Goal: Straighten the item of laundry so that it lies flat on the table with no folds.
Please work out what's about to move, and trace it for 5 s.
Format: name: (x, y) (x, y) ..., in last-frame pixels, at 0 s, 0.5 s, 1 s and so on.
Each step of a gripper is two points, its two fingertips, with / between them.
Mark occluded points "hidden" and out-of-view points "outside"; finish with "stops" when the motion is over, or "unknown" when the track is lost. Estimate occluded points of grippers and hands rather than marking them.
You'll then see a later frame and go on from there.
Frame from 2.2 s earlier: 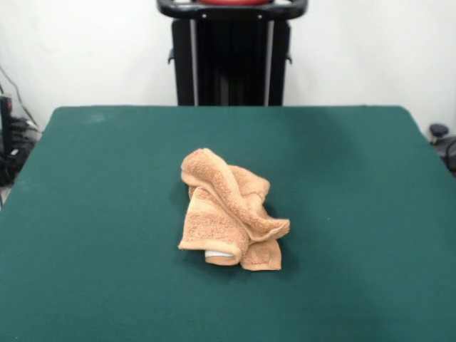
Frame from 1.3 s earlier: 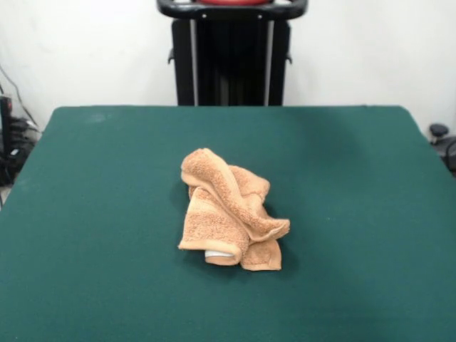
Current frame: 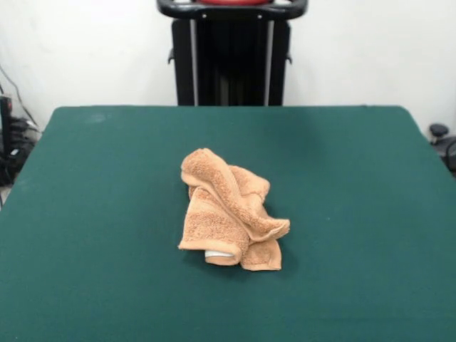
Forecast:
gripper: outside outside outside outside (440, 141)/(404, 144) (402, 142)/(369, 145) (383, 153)/(350, 156) (359, 160)/(326, 163) (345, 166)/(311, 169) (344, 179)/(310, 183) (332, 205)/(297, 209)

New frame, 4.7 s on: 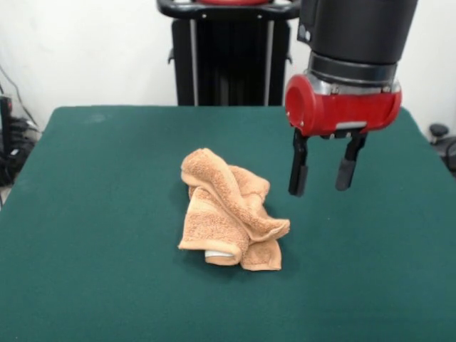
gripper: (341, 189)/(307, 193) (316, 215)/(281, 219) (289, 236)/(253, 240) (286, 239)/(250, 242) (278, 235)/(243, 239) (251, 228)/(213, 231) (209, 224)/(169, 225) (203, 231)/(165, 232) (230, 236)/(191, 239) (215, 236)/(176, 240) (181, 230)/(144, 233)

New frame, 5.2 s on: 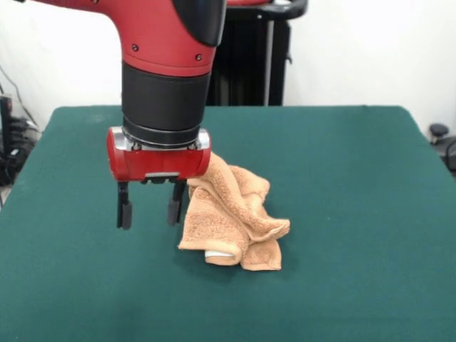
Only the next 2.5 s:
gripper: (171, 220)/(137, 223) (177, 213)/(145, 216) (187, 208)/(156, 212) (191, 208)/(160, 212) (208, 210)/(178, 214) (215, 222)/(185, 227)

